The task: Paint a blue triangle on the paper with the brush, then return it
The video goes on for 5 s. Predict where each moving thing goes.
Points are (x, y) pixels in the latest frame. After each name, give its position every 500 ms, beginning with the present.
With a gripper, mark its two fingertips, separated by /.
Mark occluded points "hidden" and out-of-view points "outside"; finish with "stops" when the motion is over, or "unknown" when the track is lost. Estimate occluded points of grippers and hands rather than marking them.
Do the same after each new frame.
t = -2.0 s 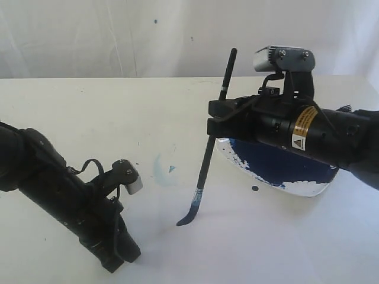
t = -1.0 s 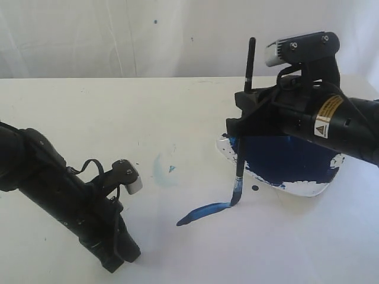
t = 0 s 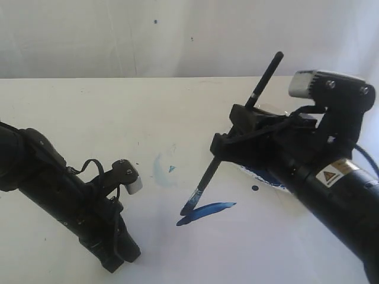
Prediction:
black paintbrush: (232, 134) (229, 145) (231, 151) (248, 156) (289, 164) (300, 160) (275, 141) (234, 145) (232, 151) (232, 156) (242, 152)
robot's right gripper: (234, 109)/(242, 109) (231, 120)/(238, 121) (233, 127)/(241, 127) (242, 130)/(250, 131) (296, 143)/(304, 145) (314, 139)/(322, 141) (275, 116)/(283, 118) (239, 122)/(247, 124) (236, 127)/(244, 129) (236, 131)/(244, 133) (244, 131)/(252, 133)

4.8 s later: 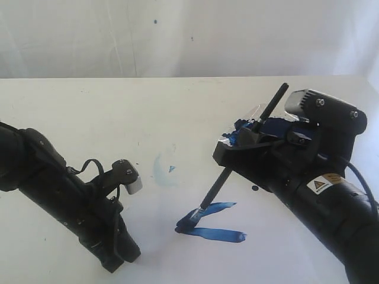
black paintbrush: (236, 157) (251, 144) (270, 128) (283, 116) (264, 125) (261, 131) (261, 129) (261, 128) (258, 136) (259, 143) (264, 149)
robot's right gripper: (241, 134)/(249, 135) (250, 122)/(258, 123) (285, 99)/(295, 99) (281, 96)/(291, 96) (260, 108)/(268, 107) (257, 111)/(265, 111) (256, 113)/(265, 112) (259, 109)/(268, 108) (254, 118)/(263, 117) (252, 127)/(260, 126) (263, 135)/(271, 134)

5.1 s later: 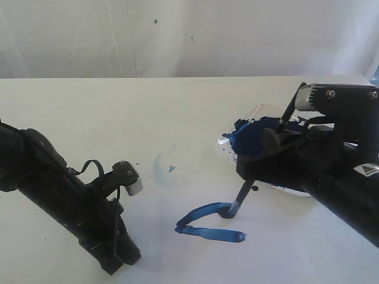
black paintbrush: (265, 150) (274, 153) (282, 156) (289, 157) (299, 169) (307, 174) (318, 133) (323, 83) (293, 57) (268, 73) (268, 117)
robot's right gripper: (264, 136)/(273, 136) (265, 138)/(274, 138) (272, 145)/(281, 144) (286, 151)/(295, 150) (284, 168)/(292, 167) (295, 174)/(303, 173) (301, 146)/(310, 145) (330, 42)/(342, 37) (262, 47)/(271, 42) (263, 60)/(269, 58) (265, 113)/(271, 110)

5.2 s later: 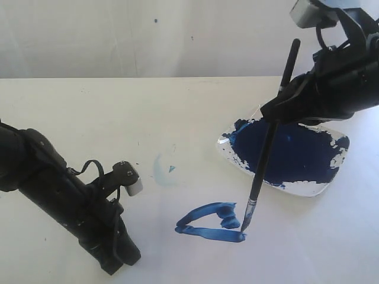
black paintbrush: (270, 136) (265, 143) (265, 144) (264, 144) (264, 144) (264, 142) (260, 137) (259, 132) (265, 136) (268, 148) (264, 141)
robot's right gripper: (265, 115)/(271, 112) (261, 120)/(267, 118) (260, 126)/(266, 123) (260, 117)/(266, 115) (261, 124)/(267, 121) (260, 121)/(266, 119) (254, 113)/(260, 111) (256, 103)/(262, 102) (262, 116)/(268, 114) (264, 132)/(270, 130) (264, 121)/(270, 119)

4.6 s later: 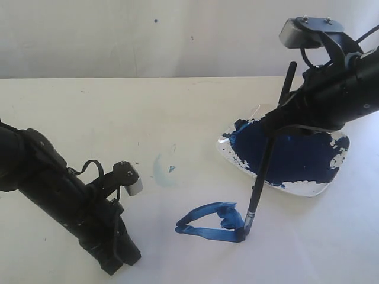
black paintbrush: (268, 150) (263, 138) (259, 129) (258, 131) (261, 143) (270, 146) (283, 124) (297, 97) (317, 77) (341, 53) (344, 30)
robot's left gripper: (136, 260)/(137, 261) (136, 260)/(137, 261) (136, 260)/(137, 261) (136, 260)/(137, 261) (136, 260)/(137, 262) (136, 261)/(137, 262) (136, 261)/(137, 262) (140, 256)/(141, 257) (130, 218)/(131, 219) (107, 174)/(108, 176) (113, 173)/(114, 175)
robot's right gripper: (264, 131)/(270, 130) (261, 118)/(267, 117) (259, 107)/(265, 105) (255, 108)/(261, 107) (258, 124)/(264, 123) (266, 133)/(272, 131) (270, 137)/(276, 135) (288, 89)/(295, 87) (306, 72)/(314, 68) (341, 34)/(350, 31) outside

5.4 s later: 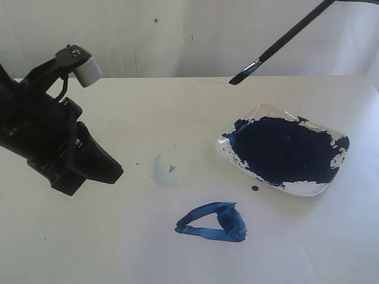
black paintbrush: (309, 18) (339, 69) (352, 103) (353, 120) (354, 123) (352, 136) (351, 142) (351, 143) (351, 144) (351, 145) (352, 147)
robot's right gripper: outside (365, 58)/(368, 64) outside outside outside (375, 131)/(375, 137) (372, 137)/(372, 143) (372, 137)/(372, 143) (373, 140)/(373, 146) (374, 142)/(374, 147) (374, 140)/(375, 156)

